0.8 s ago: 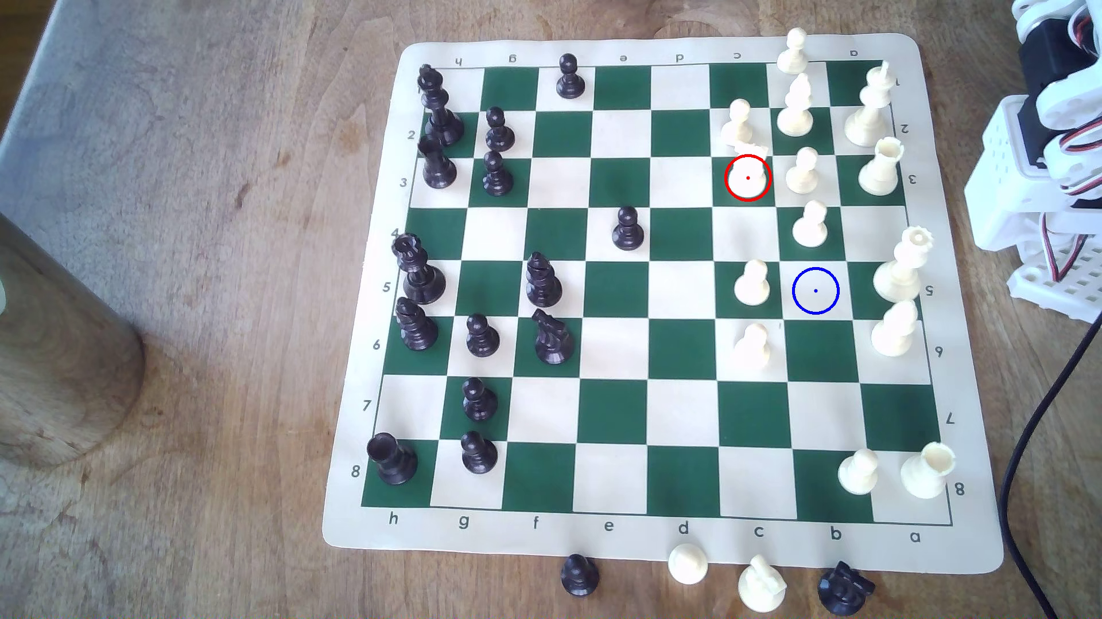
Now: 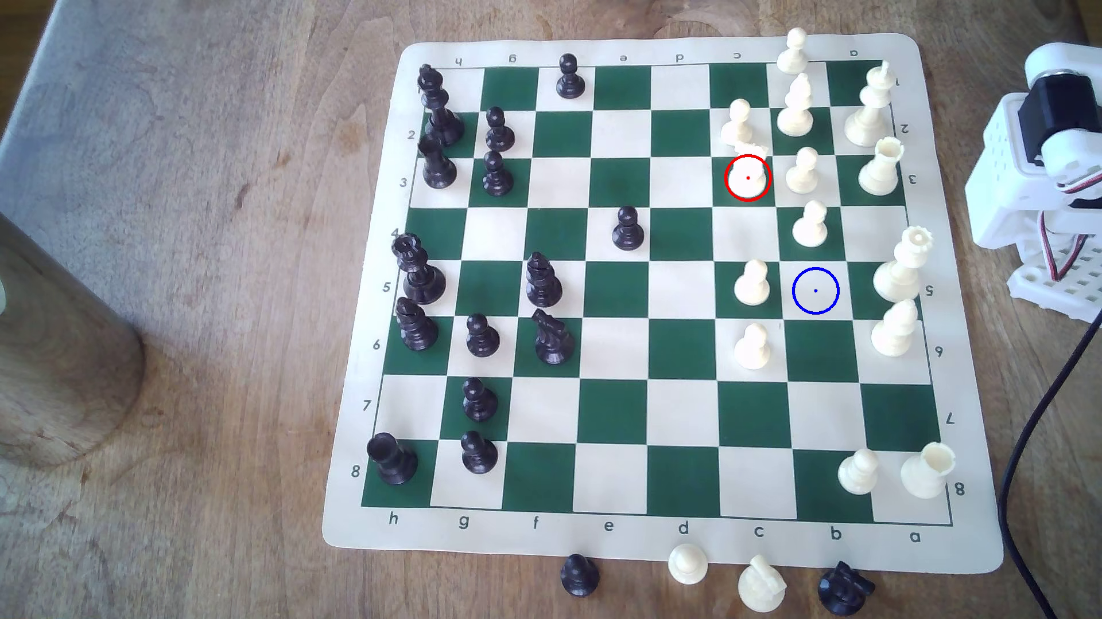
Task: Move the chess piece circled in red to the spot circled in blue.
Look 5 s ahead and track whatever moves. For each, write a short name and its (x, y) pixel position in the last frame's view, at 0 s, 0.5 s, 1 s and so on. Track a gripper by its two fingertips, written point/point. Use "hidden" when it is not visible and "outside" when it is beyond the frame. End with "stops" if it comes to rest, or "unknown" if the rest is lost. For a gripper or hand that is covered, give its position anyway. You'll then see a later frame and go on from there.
white chess knight: (747, 175) (747, 175) (747, 175) (747, 175) (747, 175) (747, 175) (747, 175) (747, 175) (747, 175) (747, 175) (778, 167)
gripper: outside outside outside (757, 80)/(761, 67) (748, 84)/(759, 52) (745, 103)/(754, 75) (747, 142)/(756, 118) (741, 164)/(749, 140) (733, 177)/(741, 155) (729, 183)/(730, 179) (739, 146)/(741, 142)

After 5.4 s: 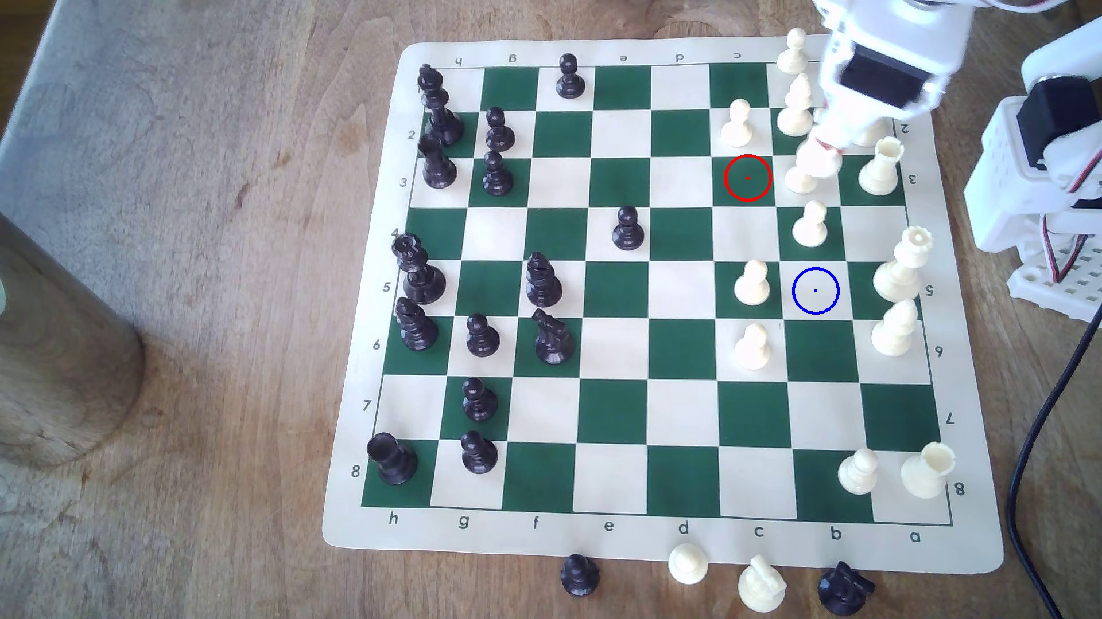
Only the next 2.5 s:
white chess knight: (820, 156) (820, 236) (820, 283) stops
gripper: (811, 153)/(812, 149) (829, 266)/(828, 262) (810, 294)/(810, 289) (812, 293)/(812, 288) (817, 287)/(816, 244) (840, 229)/(840, 179)

